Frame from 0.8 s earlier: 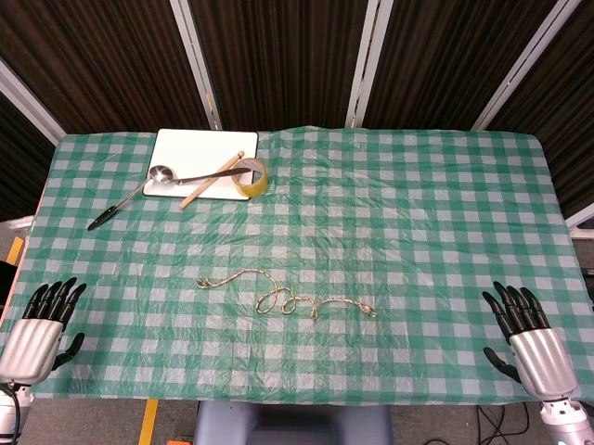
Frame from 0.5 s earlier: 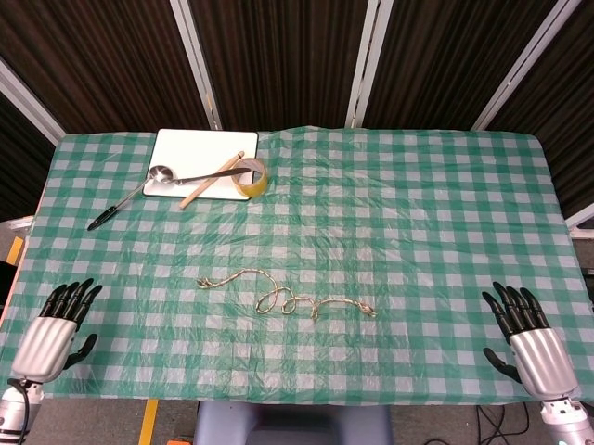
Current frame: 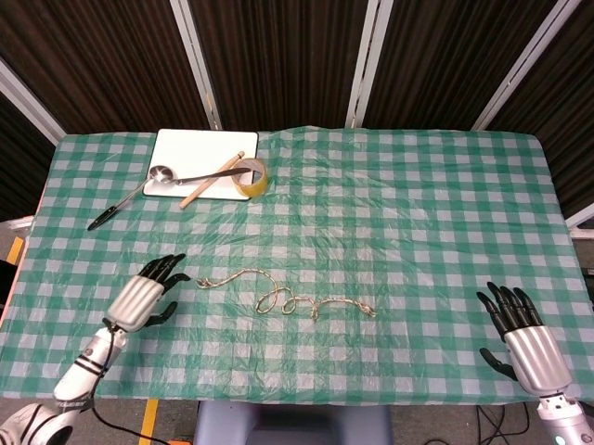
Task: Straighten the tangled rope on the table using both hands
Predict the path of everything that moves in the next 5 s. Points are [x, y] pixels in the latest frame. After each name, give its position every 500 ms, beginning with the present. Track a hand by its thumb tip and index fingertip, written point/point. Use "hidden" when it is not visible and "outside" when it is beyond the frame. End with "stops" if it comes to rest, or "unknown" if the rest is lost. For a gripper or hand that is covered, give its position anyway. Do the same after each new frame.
left robot hand: [175, 303]/[189, 279] [203, 289]/[211, 276] [206, 287]/[212, 279] [208, 287]/[213, 281] [205, 289]/[209, 283] [196, 290]/[200, 284] [186, 292]/[190, 286] [182, 292]/[186, 287] [180, 291]/[183, 286] [180, 291]/[182, 285] [176, 288]/[180, 283]
right robot hand: [482, 350]/[478, 293] [481, 350]/[476, 294] [484, 349]/[481, 292] [488, 348]/[487, 289] [480, 347]/[475, 289] [443, 339]/[433, 296] [385, 321]/[375, 300] [360, 309]/[354, 296] [363, 307]/[359, 299] [366, 305]/[362, 299] [373, 305]/[369, 299]

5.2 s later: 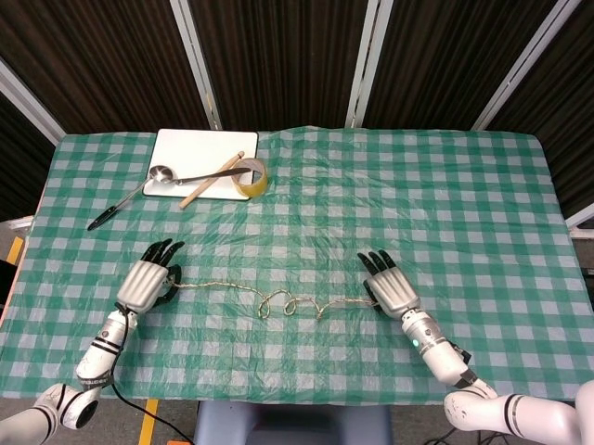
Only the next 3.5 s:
beige twisted rope: [280, 299] [280, 292] [287, 273] [291, 280] [295, 283] [300, 283] stops
left robot hand: [175, 287]/[178, 282] [145, 278]/[148, 272] [124, 279]/[127, 274] [127, 282]/[129, 276] [130, 283]/[131, 278] [133, 284]/[138, 275] [131, 286]/[135, 252] [124, 289]/[125, 245]
right robot hand: [376, 305]/[373, 299] [413, 286]/[411, 280] [450, 278]/[450, 271] [459, 281]/[458, 275] [464, 283]/[464, 277] [463, 285]/[464, 280] [466, 293]/[459, 254] [472, 296]/[463, 241]

